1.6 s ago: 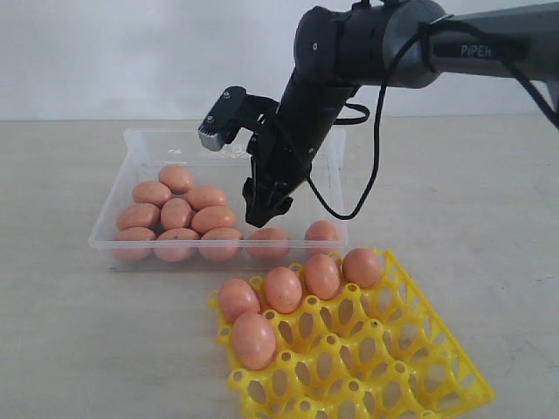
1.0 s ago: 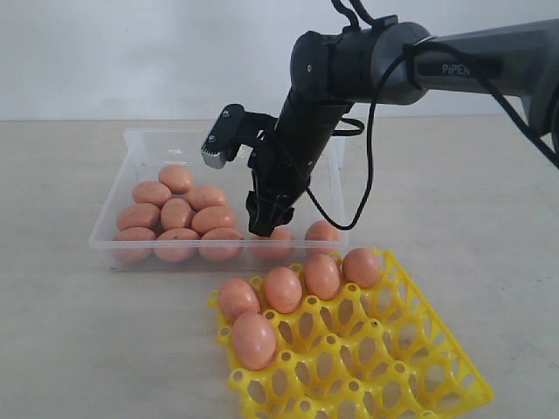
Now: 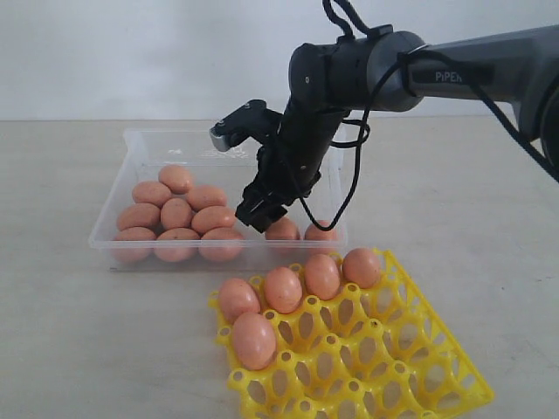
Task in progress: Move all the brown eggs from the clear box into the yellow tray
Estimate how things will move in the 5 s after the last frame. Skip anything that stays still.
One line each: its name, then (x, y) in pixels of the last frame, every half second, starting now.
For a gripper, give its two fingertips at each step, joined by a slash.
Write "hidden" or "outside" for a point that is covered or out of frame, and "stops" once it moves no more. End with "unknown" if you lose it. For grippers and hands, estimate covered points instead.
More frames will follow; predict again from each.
brown egg: (282, 235) (288, 234) (294, 234) (293, 222) (288, 202) (288, 190) (291, 184) (293, 177) (239, 223) (286, 182) (287, 284)
robot's right gripper: (256, 226)/(280, 203) (268, 229)/(295, 209) (274, 245)/(296, 230) (271, 239)/(295, 225) (259, 185)/(289, 177) (299, 169)/(335, 163) (335, 45)/(378, 40) (249, 193)/(279, 142) (201, 237)/(228, 198) (251, 187)/(275, 169) (253, 309)/(275, 290)

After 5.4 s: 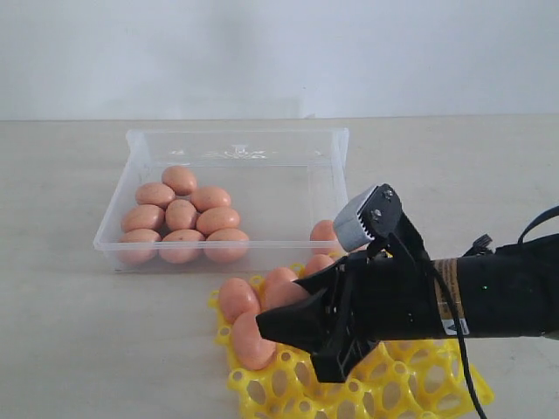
brown egg: (287, 308) (294, 304) (296, 308) (297, 314) (300, 318) (302, 322) (301, 325) stops
robot's right gripper: (260, 326)/(279, 300) (272, 312)/(294, 289) (272, 317)/(293, 292) (271, 331)/(290, 302) (277, 333)/(296, 306) (276, 344)/(300, 307) (273, 343)/(299, 305) (269, 259)/(301, 223) (291, 172)/(318, 142) (430, 70)/(431, 70) (288, 179)/(289, 179)

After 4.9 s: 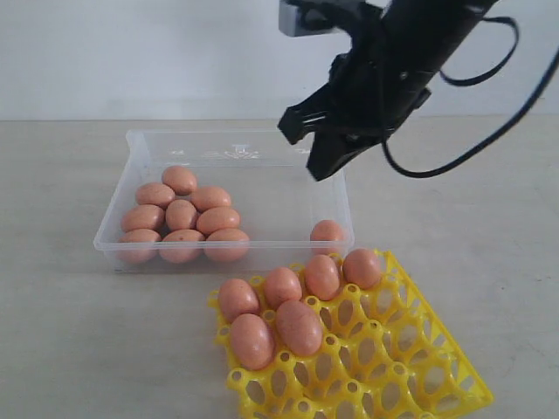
brown egg: (218, 221) (218, 221) (218, 221) (219, 221) (222, 222) (241, 222) (249, 222) (242, 204) (274, 173) (315, 140) (362, 189)
brown egg: (211, 199) (211, 199) (211, 199) hidden hidden (209, 199) (209, 199) (208, 200) (209, 204) (211, 209) (217, 210)
brown egg: (226, 245) (226, 245) (226, 245) (227, 245) (231, 246) (245, 248) stops
robot's right gripper: (317, 169)/(318, 168) (240, 179)/(263, 166) (220, 239)/(233, 203) (195, 217)/(210, 184) (197, 236)/(212, 204) (232, 226)/(253, 202) (238, 224)/(256, 203) (234, 220)/(254, 201) (231, 204)/(258, 192) (297, 152)/(332, 147) (362, 193)/(398, 191)

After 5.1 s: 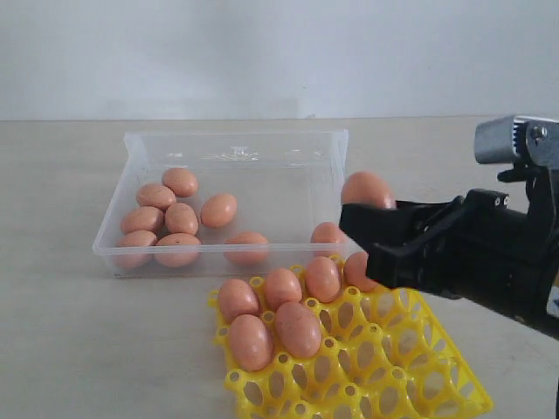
brown egg: (368, 203) (358, 194) (343, 244) (333, 279) (331, 292) (330, 305) (330, 310) (330, 314) (331, 318) stops
brown egg: (218, 210) (235, 224) stops
robot's right gripper: (347, 212)/(381, 207) (331, 207)/(357, 206) (324, 310)/(335, 294) (333, 283)/(349, 269) (320, 340)/(338, 318) (320, 327)/(339, 307) (319, 331)/(339, 309) (313, 326)/(342, 299) (297, 186)/(330, 156) (377, 34)/(377, 34) (291, 47)/(292, 47)

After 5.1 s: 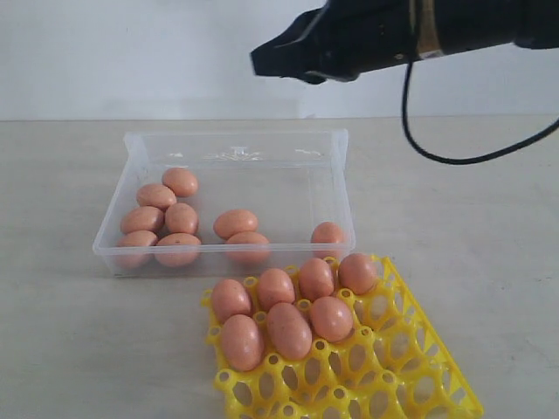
brown egg: (235, 224) (235, 224) (235, 224) (235, 224) (235, 224) (235, 224) (235, 224) (236, 225) (234, 221) (230, 216) (225, 214)
brown egg: (246, 248) (246, 248) (246, 248) (246, 248) (246, 248) (247, 248) (249, 248) (254, 247) stops
robot's right gripper: (251, 61)/(252, 60) (62, 109)/(62, 108) (243, 131)/(243, 130) (237, 250)/(237, 250) (200, 227)/(201, 227) (209, 231)/(214, 200) (241, 222)/(246, 193) (227, 228)/(229, 198) (226, 229)/(228, 200) (226, 234)/(228, 205) (222, 232)/(226, 204)

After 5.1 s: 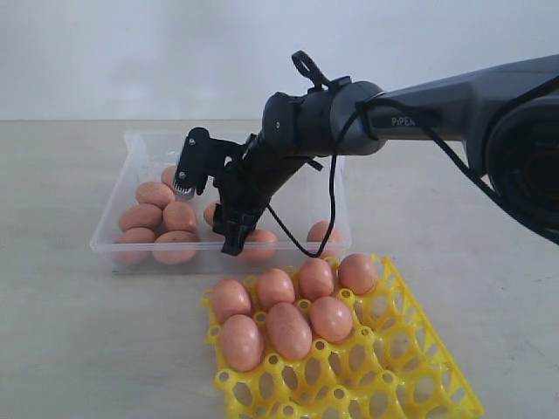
brown egg: (224, 214) (264, 186) (304, 158) (335, 165) (385, 202) (434, 199) (339, 170) (341, 239) (354, 284) (366, 300) (365, 305)
robot's right gripper: (220, 232)/(226, 205) (214, 230)/(229, 206) (256, 167)/(286, 152) (330, 149)/(371, 146) (360, 196)/(392, 201) (413, 191)/(446, 198) (320, 171)/(343, 163) (338, 222)/(357, 217) (338, 284)/(353, 274) (357, 289)/(376, 277) (361, 291)/(381, 279)

